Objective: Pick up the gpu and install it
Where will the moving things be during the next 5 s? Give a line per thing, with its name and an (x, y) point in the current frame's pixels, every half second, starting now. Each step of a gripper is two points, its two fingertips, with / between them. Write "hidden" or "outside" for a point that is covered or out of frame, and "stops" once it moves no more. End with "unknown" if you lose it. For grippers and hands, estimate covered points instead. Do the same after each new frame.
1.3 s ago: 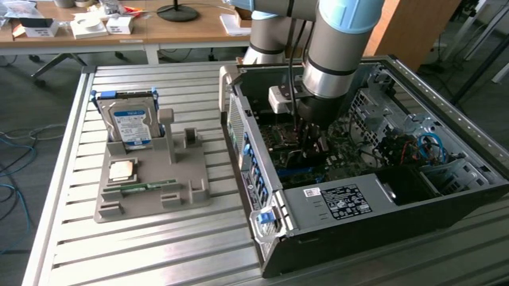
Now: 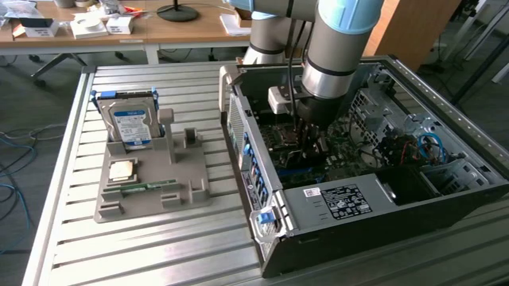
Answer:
gripper: (301, 153)/(303, 159) (301, 153)/(303, 159) (301, 153)/(303, 159) (300, 153)/(303, 160) (300, 151)/(304, 162) (300, 148)/(305, 159) (302, 143)/(307, 154) (304, 137)/(309, 148) (306, 131)/(311, 143) (307, 127)/(313, 138) (308, 124)/(314, 136)

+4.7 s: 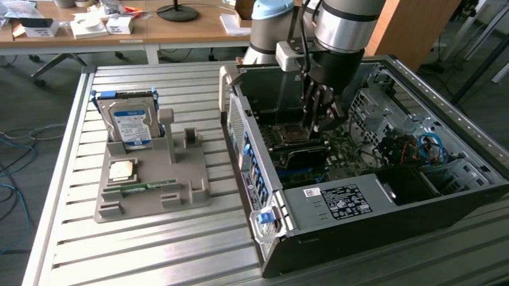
gripper: (308, 125)/(314, 136) (308, 124)/(314, 136) (308, 124)/(314, 136) (308, 124)/(314, 136) (309, 127)/(312, 134) (311, 130)/(311, 130) (311, 130)/(311, 130) (311, 130)/(311, 130) (311, 130)/(311, 130) (310, 133)/(310, 133) (306, 137)/(306, 137)

